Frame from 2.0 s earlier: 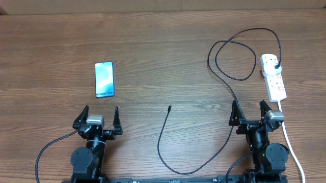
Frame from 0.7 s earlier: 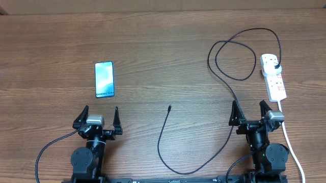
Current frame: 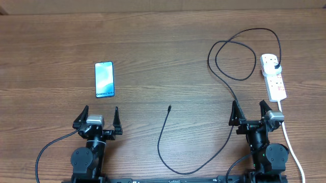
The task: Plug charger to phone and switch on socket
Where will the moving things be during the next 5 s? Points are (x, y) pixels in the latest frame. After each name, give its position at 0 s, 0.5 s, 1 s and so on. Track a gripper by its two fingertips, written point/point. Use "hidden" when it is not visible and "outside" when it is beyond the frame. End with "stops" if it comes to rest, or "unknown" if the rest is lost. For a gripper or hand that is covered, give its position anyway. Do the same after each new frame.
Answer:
robot's left gripper: (89, 107)/(116, 108) (89, 107)/(116, 108) (89, 107)/(116, 108) (89, 107)/(116, 108) (89, 107)/(116, 108) (89, 107)/(116, 108) (89, 107)/(116, 108) (88, 106)/(116, 108) (82, 91)/(112, 93) (79, 76)/(110, 80) (88, 76)/(117, 81)
robot's right gripper: (236, 102)/(261, 101) (236, 102)/(261, 101) (236, 102)/(261, 101) (236, 102)/(261, 101) (236, 101)/(261, 101) (236, 101)/(261, 101) (236, 102)/(261, 101) (235, 102)/(261, 102) (237, 97)/(264, 96) (237, 83)/(264, 84) (230, 74)/(256, 79)

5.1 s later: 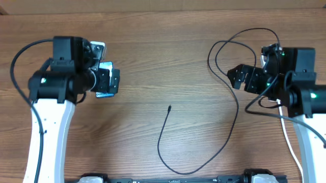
blue-screen Galaxy phone: (104, 79) (104, 79) (104, 79) (106, 81) (113, 87) (123, 92) (123, 92) (123, 92) (126, 92) (137, 85) (154, 82)
robot's left gripper: (90, 76)/(118, 79) (98, 80)/(122, 76) (95, 88)/(117, 85) (97, 85)/(116, 82) (106, 94)/(123, 92) (115, 95)/(135, 91) (115, 93)/(134, 89) (115, 92)/(132, 89) (117, 89)/(133, 86) (131, 87)/(147, 81) (148, 86)/(160, 75)
robot's right gripper: (229, 74)/(254, 80) (228, 77)/(252, 83) (228, 78)/(252, 84) (228, 79)/(252, 86) stops

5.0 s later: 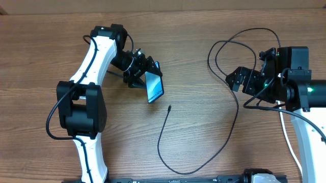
blue-screen Galaxy phone: (154, 82) (154, 79) (154, 77) (153, 76) (154, 70) (143, 65) (136, 64) (131, 63) stops
robot's left gripper: (148, 86)/(160, 75) (150, 83)/(162, 70) (150, 82)/(160, 68) (150, 81)/(160, 67) (151, 75)/(159, 60) (141, 71)/(148, 55) (135, 71)/(142, 55) (129, 70)/(135, 54) (130, 69)/(136, 53) stops
robot's right gripper: (228, 79)/(252, 87) (228, 79)/(251, 88) (226, 76)/(248, 88) (224, 76)/(246, 89) (219, 73)/(238, 87) (198, 79)/(218, 93) (187, 86)/(209, 97) (181, 91)/(202, 101) (174, 96)/(194, 103) (174, 99)/(191, 107) (169, 100)/(186, 107)

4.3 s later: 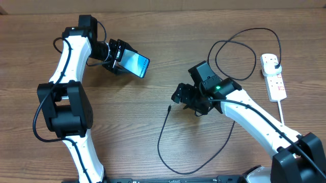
blue-screen Galaxy phone: (131, 62) (132, 62) (132, 62) (132, 62) (132, 62) (133, 63) (135, 63) (139, 62) (142, 62) (149, 71) (155, 72)
robot's left gripper: (130, 69)/(136, 53) (131, 69)/(136, 52) (131, 69)/(137, 52) (131, 69)/(137, 52) (131, 69)/(137, 52) (131, 70)/(137, 53) (135, 69)/(140, 52) (139, 71)/(143, 53) (142, 69)/(145, 51) (146, 79)/(154, 63) (151, 80)/(159, 63)
robot's right gripper: (173, 98)/(191, 106) (173, 98)/(189, 106) (170, 103)/(183, 108) (166, 110)/(174, 113) (166, 110)/(172, 112) (167, 111)/(173, 114) (173, 99)/(179, 103) (185, 75)/(190, 79) (185, 73)/(191, 78) (164, 80)/(171, 83) (158, 80)/(167, 83)

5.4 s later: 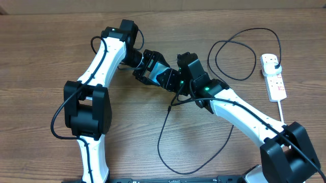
blue-screen Galaxy phone: (163, 76) (164, 76) (164, 75) (172, 63) (180, 51) (184, 43) (184, 38) (182, 37) (181, 38) (180, 38) (176, 39)
robot's left gripper: (160, 83)/(168, 67) (160, 83)/(168, 67) (160, 83)/(168, 67) (162, 81)/(173, 58) (167, 51)/(175, 35) (170, 40)/(174, 25) (175, 33)/(178, 20) (179, 32)/(181, 23) (180, 28)/(180, 26) (181, 28)/(181, 27) (176, 26)/(176, 26)
robot's right gripper: (158, 78)/(166, 81) (162, 78)/(165, 80) (164, 79)/(164, 79) (167, 75)/(167, 75) (183, 56)/(183, 56) (183, 42)/(183, 42) (181, 37)/(181, 37) (179, 37)/(179, 37) (177, 37)/(177, 37) (178, 36)/(177, 38) (179, 30)/(178, 48)

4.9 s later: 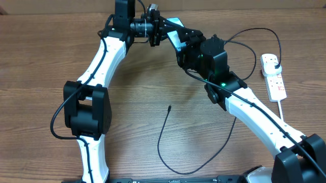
blue-screen Galaxy phone: (179, 39) (167, 39) (155, 39) (150, 41) (151, 43) (151, 52) (151, 59) (150, 62) (151, 61) stops
robot's left gripper: (178, 27)/(178, 27) (156, 28)/(156, 28) (154, 30)/(154, 30) (154, 30)/(154, 30) (155, 34)/(155, 34) (155, 45)/(155, 45) (154, 51)/(154, 51) stops
robot's right gripper: (179, 29)/(177, 46) (180, 43)/(188, 61) (183, 68)/(199, 84) (181, 81)/(201, 92) (181, 87)/(202, 96) (182, 91)/(204, 99) stops

